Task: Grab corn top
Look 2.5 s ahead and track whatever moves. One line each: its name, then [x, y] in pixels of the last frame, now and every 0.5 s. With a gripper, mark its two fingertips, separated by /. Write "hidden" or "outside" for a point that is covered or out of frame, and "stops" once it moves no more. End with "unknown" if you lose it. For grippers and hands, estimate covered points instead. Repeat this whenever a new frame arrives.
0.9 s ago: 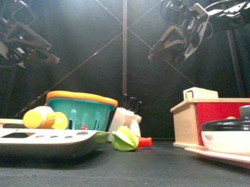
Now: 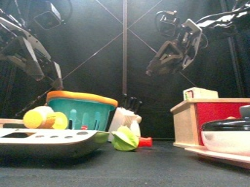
teal basket with orange rim: [80, 115] [80, 115] [84, 116] [87, 116] stops
robot's left gripper: [58, 74]/[39, 62] [60, 87]/[37, 81] [64, 96]/[42, 93] [65, 105]/[44, 106] [62, 113]/[40, 114] [61, 112]/[44, 113]
robot's right gripper: [154, 62]/[153, 71] [153, 64]/[152, 73] [153, 66]/[152, 75] [153, 68]/[152, 77] [152, 71]/[151, 79] [152, 72]/[151, 80]

